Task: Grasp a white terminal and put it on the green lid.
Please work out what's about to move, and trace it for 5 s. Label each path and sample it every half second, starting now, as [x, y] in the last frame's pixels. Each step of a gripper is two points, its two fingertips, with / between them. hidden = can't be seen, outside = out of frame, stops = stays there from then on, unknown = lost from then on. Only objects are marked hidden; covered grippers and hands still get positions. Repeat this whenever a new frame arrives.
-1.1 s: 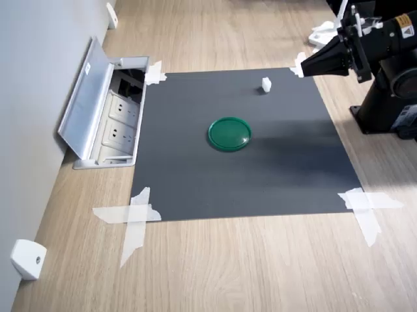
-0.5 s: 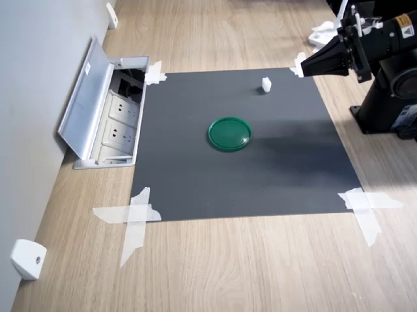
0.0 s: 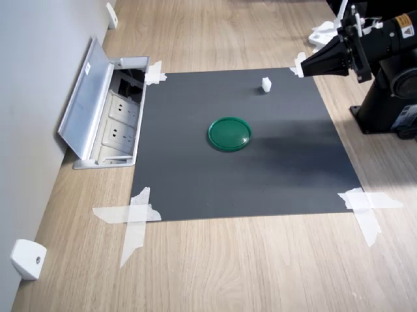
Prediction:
gripper: [305, 70]/[305, 70] [305, 69]/[305, 69] [287, 32]/[287, 32] [280, 44]/[280, 44] [301, 40]/[288, 27] [288, 24]/[269, 5] [291, 55]/[273, 38] [282, 72]/[265, 53] [277, 83]/[261, 64] [273, 95]/[259, 78] [271, 96]/[260, 83]

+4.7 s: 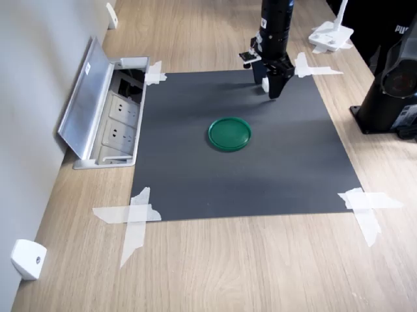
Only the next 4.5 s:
white terminal block: [267, 84] [265, 85] [262, 57] [240, 86] [228, 117] [229, 128] stops
gripper: [273, 97]/[259, 81] [268, 93]/[262, 85] [266, 66]/[257, 58] [245, 87]/[232, 79] [233, 126]/[221, 117] [235, 134]/[223, 126] [241, 135]/[215, 120] [227, 89]/[205, 70] [273, 50]/[273, 50] [305, 59]/[305, 59]

